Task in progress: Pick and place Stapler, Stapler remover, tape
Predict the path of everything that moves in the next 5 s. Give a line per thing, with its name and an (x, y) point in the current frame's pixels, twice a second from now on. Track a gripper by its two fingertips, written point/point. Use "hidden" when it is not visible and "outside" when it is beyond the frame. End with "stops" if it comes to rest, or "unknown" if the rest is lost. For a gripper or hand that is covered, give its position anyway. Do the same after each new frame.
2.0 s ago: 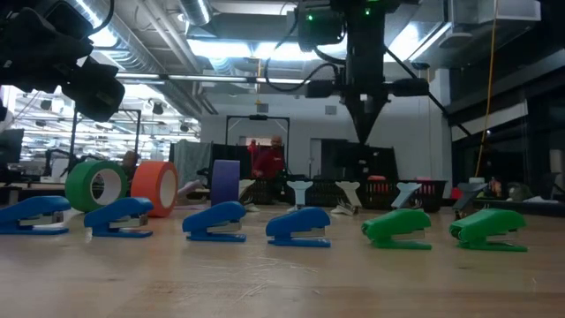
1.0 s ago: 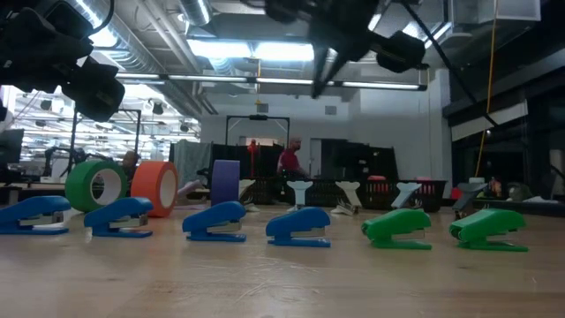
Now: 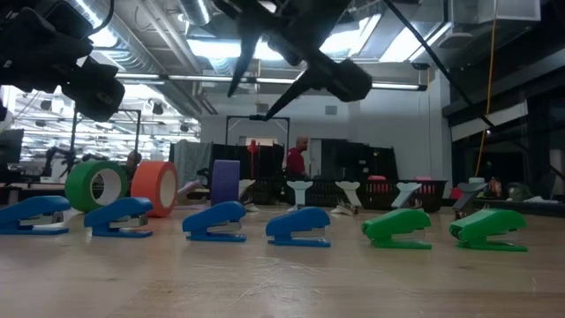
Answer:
purple tape roll: (225, 187) (229, 188) (233, 189) (237, 190) (259, 164) (281, 138) (300, 120) (317, 107) (341, 76) (385, 90) (391, 121)
robot's right gripper: (228, 99)/(263, 123) (203, 142)/(254, 172) (199, 164)/(250, 193) (217, 176)/(257, 195) (231, 182)/(249, 191) (270, 145)/(288, 150) (300, 116)/(315, 118) (307, 103)/(321, 104) (332, 74)/(344, 75) (377, 90)/(389, 91) (386, 124)/(398, 125)

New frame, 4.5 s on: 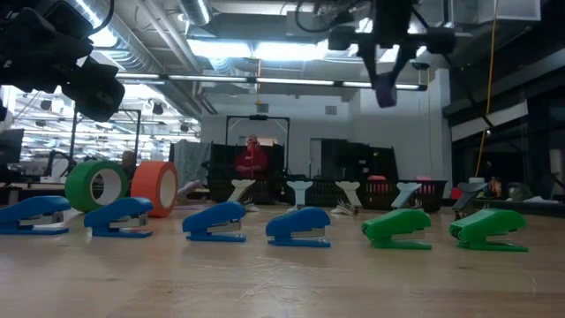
purple tape roll: (385, 90) (391, 121) (397, 153) (397, 172) (396, 188) (395, 191) (395, 191) (395, 191) (392, 191) (389, 191) (386, 191)
robot's right gripper: (377, 90)/(389, 91) (386, 124)/(398, 125) (387, 154)/(399, 155) (385, 178)/(397, 179) (381, 180)/(407, 181) (374, 165)/(409, 166) (401, 163)/(409, 163) (408, 179)/(409, 179) (403, 189)/(403, 189) (392, 189)/(392, 189) (403, 187)/(406, 187)

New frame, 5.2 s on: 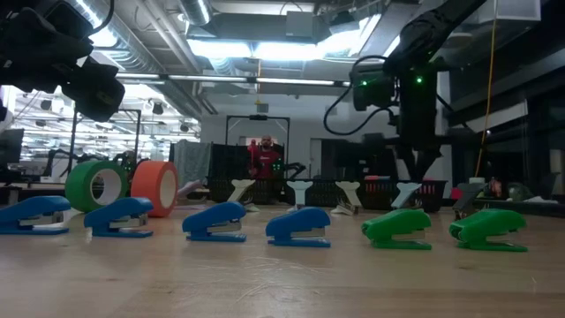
robot's right gripper: (416, 187)/(417, 187) (422, 186)/(424, 186) (412, 186)/(416, 186) (408, 180)/(410, 180) (414, 183)/(416, 183) (395, 171)/(397, 171) (372, 141)/(375, 142) (350, 118)/(353, 119) (343, 116)/(346, 118) (332, 114)/(335, 115) (324, 111)/(327, 112)

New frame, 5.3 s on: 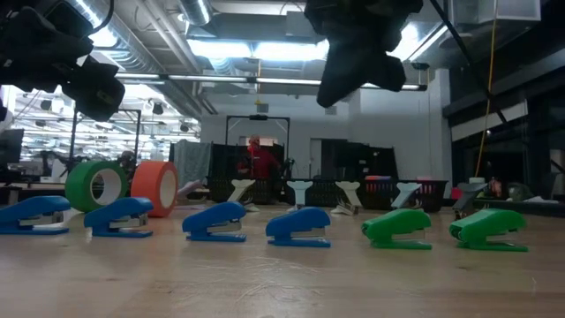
green stapler: (488, 230) (488, 230) (488, 230) (488, 230) (484, 230) (484, 230) (484, 230) (481, 228) (478, 226) (432, 124) (370, 102)
robot's right gripper: (321, 106)/(323, 108) (366, 112)/(367, 115) (433, 75)/(428, 105) (494, 116)/(466, 140) (506, 220)/(465, 211) (493, 215)/(464, 208) (490, 215)/(465, 206) (481, 235)/(461, 225) (487, 234)/(476, 230) (436, 110)/(431, 116) (355, 91)/(359, 96)

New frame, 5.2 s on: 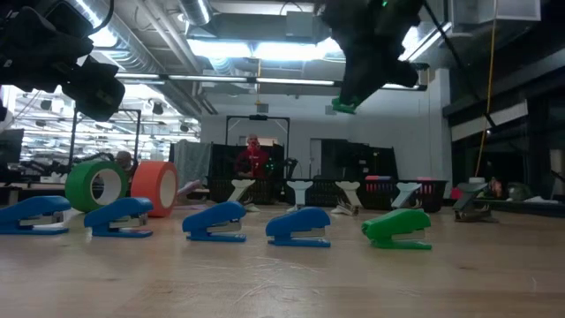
green stapler: (345, 103) (351, 126) (344, 165) (343, 186) hidden hidden hidden hidden hidden hidden hidden
robot's right gripper: (343, 106)/(349, 109) (349, 128)/(355, 130) (339, 163)/(345, 164) (336, 184)/(343, 185) (335, 185)/(344, 185) (332, 184)/(340, 185) (319, 152)/(326, 154) (300, 126)/(305, 129) (303, 102)/(305, 108) (314, 87)/(313, 94) (316, 88)/(310, 93)

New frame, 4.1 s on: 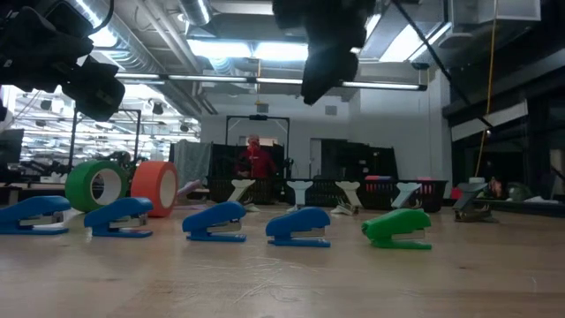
green stapler: (397, 229) (397, 229) (397, 229) (397, 229) (397, 229) (397, 229) (397, 229) (398, 229) (398, 230) (386, 203) (338, 73)
robot's right gripper: (307, 95)/(308, 103) (314, 87)/(313, 94) (316, 87)/(311, 93) (318, 70)/(315, 81) (371, 43)/(346, 76) (397, 157)/(373, 161) (394, 192)/(370, 191) (426, 217)/(394, 213) (414, 235)/(392, 225) (407, 227)/(399, 224) (345, 64)/(343, 75)

